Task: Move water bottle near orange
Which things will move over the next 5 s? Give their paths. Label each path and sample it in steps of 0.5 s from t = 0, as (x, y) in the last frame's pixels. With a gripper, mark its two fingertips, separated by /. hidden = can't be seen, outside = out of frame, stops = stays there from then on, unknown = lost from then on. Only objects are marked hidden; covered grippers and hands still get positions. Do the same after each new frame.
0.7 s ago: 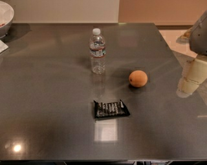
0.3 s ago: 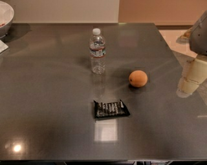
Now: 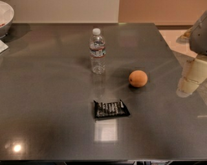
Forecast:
clear plastic water bottle: (98, 53) (98, 53) (98, 53) (98, 53) (98, 53) (98, 53) (98, 53) (98, 52) (99, 50) (104, 51) (112, 53)
robot gripper: (183, 94)/(179, 41) (168, 84)/(167, 35) (152, 72)/(155, 29) (134, 62)/(142, 25) (119, 59)/(127, 27) (105, 58)/(114, 28) (99, 57)/(108, 31) (96, 55)/(102, 36) (96, 51)/(99, 43) (102, 50)/(105, 42) (110, 52)/(112, 43)

